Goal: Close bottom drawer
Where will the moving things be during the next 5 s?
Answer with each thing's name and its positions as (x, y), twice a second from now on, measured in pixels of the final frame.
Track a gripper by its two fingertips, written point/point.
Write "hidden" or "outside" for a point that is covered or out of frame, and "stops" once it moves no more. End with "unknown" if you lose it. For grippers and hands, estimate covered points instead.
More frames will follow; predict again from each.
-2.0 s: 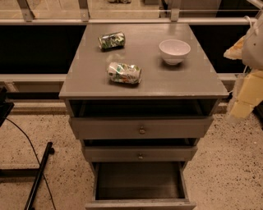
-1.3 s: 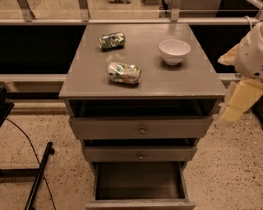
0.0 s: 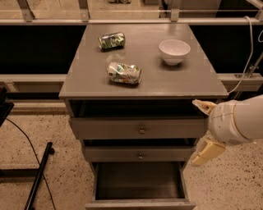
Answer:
robot gripper: (193, 102)/(192, 165) (184, 113)/(185, 173) (171, 133)/(176, 186) (167, 139)/(176, 192) (163, 145)/(175, 197) (164, 150)/(172, 200) (164, 153)/(168, 201) (164, 155)/(166, 201) (163, 156)/(164, 202) (163, 157)/(163, 202) (161, 161)/(161, 204)

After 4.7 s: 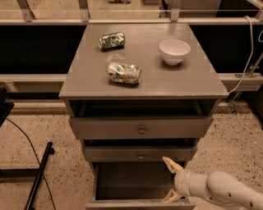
gray drawer with round knob: (140, 185) (140, 185) (140, 185) (140, 185) (140, 185) (140, 185) (140, 185) (140, 185) (140, 182) (140, 178) (139, 166)
robot gripper: (163, 157)/(163, 202) (160, 162)/(159, 205) (157, 175)/(156, 205) (155, 192)/(155, 204) (156, 204)/(156, 208) (158, 208)/(158, 208) (156, 208)/(156, 208) (155, 208)/(155, 208) (153, 205)/(153, 207) (151, 200)/(151, 202) (152, 189)/(152, 192)

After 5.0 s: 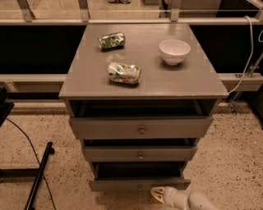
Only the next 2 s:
gray drawer with round knob: (139, 166) (139, 166) (139, 164) (139, 160) (139, 156)
robot gripper: (152, 189)/(152, 192) (153, 188)/(153, 191) (155, 184)/(155, 187) (158, 179)/(158, 182) (157, 175)/(157, 177)

